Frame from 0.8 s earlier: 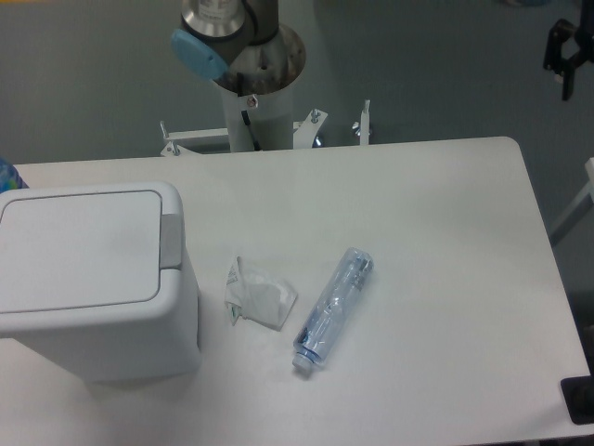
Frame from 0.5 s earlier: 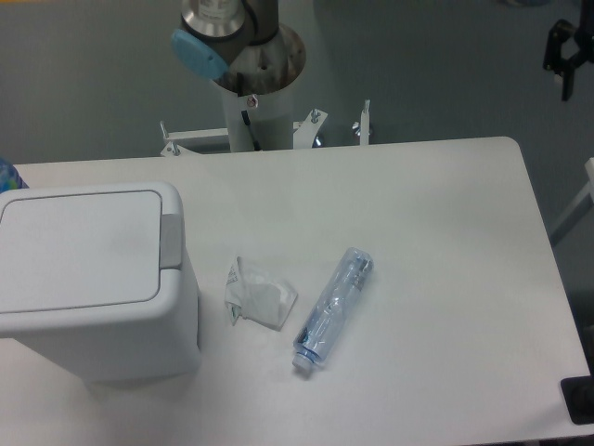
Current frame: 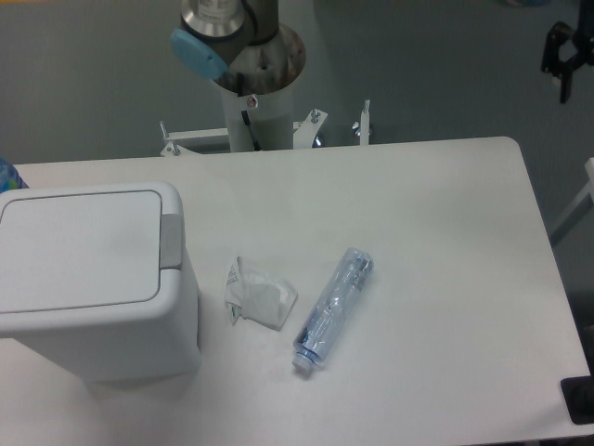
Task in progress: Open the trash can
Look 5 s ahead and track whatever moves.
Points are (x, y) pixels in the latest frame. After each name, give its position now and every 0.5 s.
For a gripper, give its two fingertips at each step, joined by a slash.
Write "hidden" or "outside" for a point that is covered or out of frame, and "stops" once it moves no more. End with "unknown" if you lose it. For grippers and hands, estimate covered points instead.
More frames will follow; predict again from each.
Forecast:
gripper: outside/(571, 97) outside/(548, 120) (564, 174)/(486, 180) (487, 201)/(410, 205) (406, 216)/(336, 223) (334, 231)/(266, 232) (286, 232)/(217, 229) (264, 239)/(195, 234) (255, 245)/(187, 240) (251, 246)/(183, 241) (248, 247)/(180, 241)

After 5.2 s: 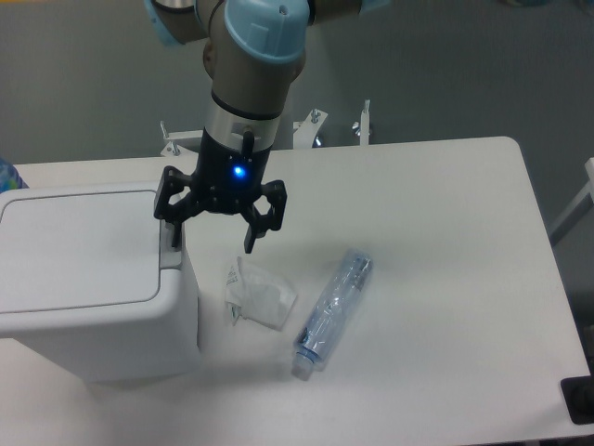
white trash can lid: (79, 250) (79, 250) (79, 250) (63, 244) (9, 228) (9, 245) stops
gripper: (244, 247)/(177, 241) (245, 249)/(177, 243) (245, 250)/(177, 243) (245, 250)/(178, 245) (244, 251)/(177, 244) (245, 248)/(176, 241) (284, 252)/(212, 248) (401, 230)/(330, 231) (502, 187)/(428, 192) (535, 166)/(464, 157) (551, 156)/(479, 149)

